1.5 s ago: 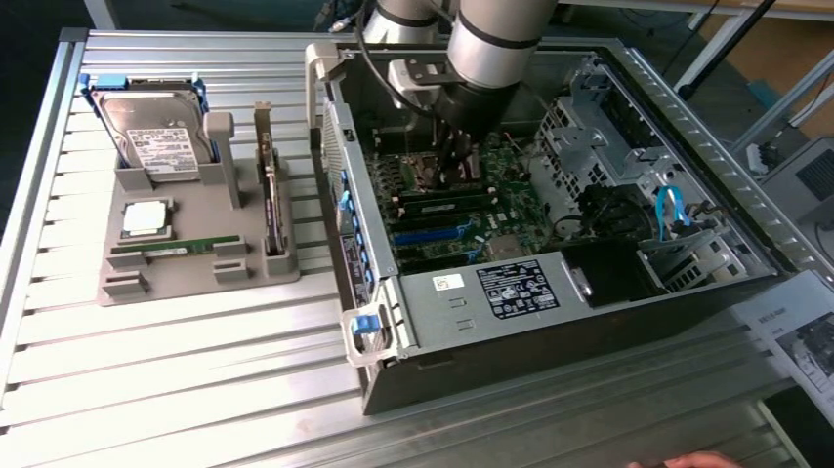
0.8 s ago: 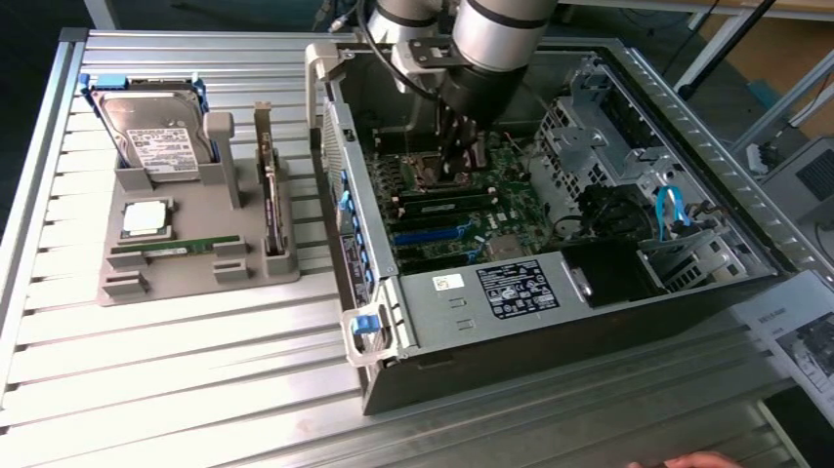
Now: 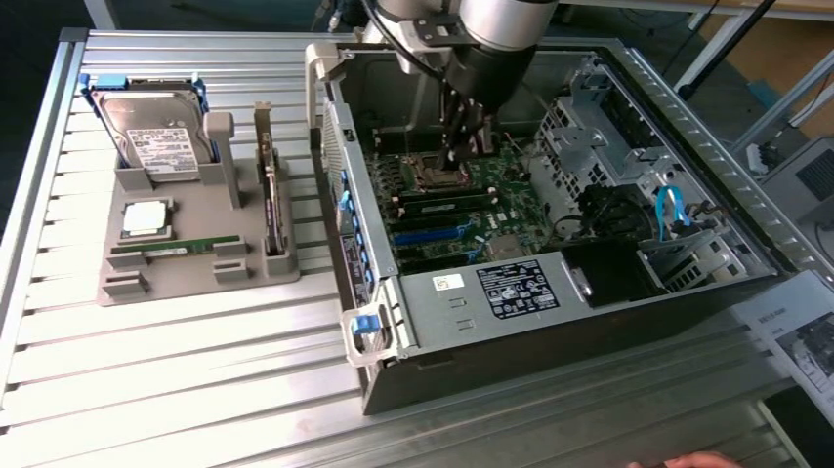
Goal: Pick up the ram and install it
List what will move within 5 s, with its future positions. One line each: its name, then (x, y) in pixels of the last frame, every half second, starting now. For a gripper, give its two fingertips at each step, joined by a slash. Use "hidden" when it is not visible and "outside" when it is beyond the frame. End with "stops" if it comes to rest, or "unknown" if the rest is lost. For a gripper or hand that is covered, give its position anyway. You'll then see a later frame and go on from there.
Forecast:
gripper: (430, 177)/(430, 177) (432, 170)/(432, 170) (435, 162)/(435, 162) (437, 155)/(437, 156) (439, 149)/(439, 149) (439, 149)/(439, 149) (442, 148)/(442, 149) (452, 148)/(452, 148) (462, 147)/(462, 147) (470, 146)/(470, 147) (472, 146)/(472, 146)

